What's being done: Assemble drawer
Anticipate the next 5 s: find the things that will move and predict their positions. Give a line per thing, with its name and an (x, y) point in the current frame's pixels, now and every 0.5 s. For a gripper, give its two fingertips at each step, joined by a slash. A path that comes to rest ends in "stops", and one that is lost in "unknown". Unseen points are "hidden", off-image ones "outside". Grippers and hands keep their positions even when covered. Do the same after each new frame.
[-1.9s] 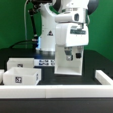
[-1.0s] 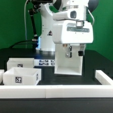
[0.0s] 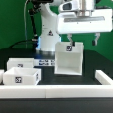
white drawer housing: (69, 58) (69, 58) (69, 58) (69, 58) (69, 58) (68, 58) (68, 58) (69, 60) (74, 63) (76, 65) (77, 66)
gripper: (75, 47)/(93, 46) (75, 38)/(92, 38) (74, 40)/(90, 39) (73, 46)/(88, 46) (76, 47)/(89, 47) (82, 47)/(83, 47) (82, 47)/(83, 47) (83, 48)/(84, 48) (88, 51)/(89, 51) (90, 52)/(91, 52) (91, 54)/(92, 54)

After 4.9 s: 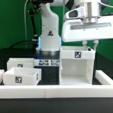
white drawer housing: (77, 66) (78, 69) (78, 68) (78, 67) (81, 66) (86, 67) (91, 68) (92, 68) (91, 68) (90, 68) (89, 68)
gripper: (91, 53)/(92, 53) (93, 55)/(94, 55) (95, 54)/(96, 54) (94, 54)/(96, 53) (93, 53)/(95, 52) (96, 53)/(97, 53) (99, 56)/(100, 55) (101, 57)/(101, 56) (98, 58)/(105, 55) (96, 58)/(105, 53) (93, 56)/(102, 51)

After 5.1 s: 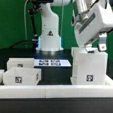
gripper: (93, 56)/(102, 51) (90, 46)/(101, 39) (86, 46)/(101, 39) (74, 43)/(94, 38) (60, 44)/(80, 42) (34, 52)/(54, 50) (35, 52)/(54, 50) (27, 66)/(45, 65) (26, 68)/(44, 67) (24, 75)/(42, 75) (24, 79)/(42, 78)

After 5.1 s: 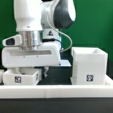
white drawer tray with knob: (22, 77) (22, 77) (19, 77) (22, 75) (24, 74) (26, 74) (29, 74) (36, 75) (39, 76) (48, 77) (53, 77)
gripper: (24, 79)/(42, 78) (30, 78)/(41, 77) (34, 77)/(35, 77) (34, 77)/(35, 77) (39, 72)/(40, 72) (39, 71)/(40, 71) (37, 70)/(38, 70) (39, 71)/(39, 70) (40, 72)/(40, 71) (51, 72)/(51, 72) (52, 73)/(52, 72)

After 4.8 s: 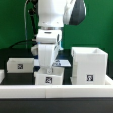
white drawer tray with knob: (50, 77) (59, 77) (59, 78) (61, 78) (62, 78) (65, 77) (66, 77) (67, 77) (68, 77) (70, 77) (70, 77)
gripper: (50, 73)/(50, 72) (56, 73)/(56, 72) (56, 73)/(56, 73) (59, 73)/(59, 73) (58, 73)/(58, 72) (61, 72)/(61, 72) (61, 72)/(61, 72) (64, 73)/(64, 72) (64, 73)/(64, 73) stops

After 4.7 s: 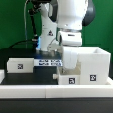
white drawer tray with knob: (70, 77) (70, 77) (70, 77) (70, 78) (70, 78) (70, 78) (70, 78) (70, 78) (73, 77) (76, 77) (80, 77)
gripper: (65, 73)/(65, 73) (65, 73)/(64, 71) (65, 67)/(64, 61) (54, 69)/(53, 62) (44, 72)/(43, 65) (45, 81)/(44, 72) (43, 81)/(43, 72) (52, 81)/(51, 71) (59, 80)/(59, 71) (62, 81)/(61, 72) (63, 81)/(61, 73)

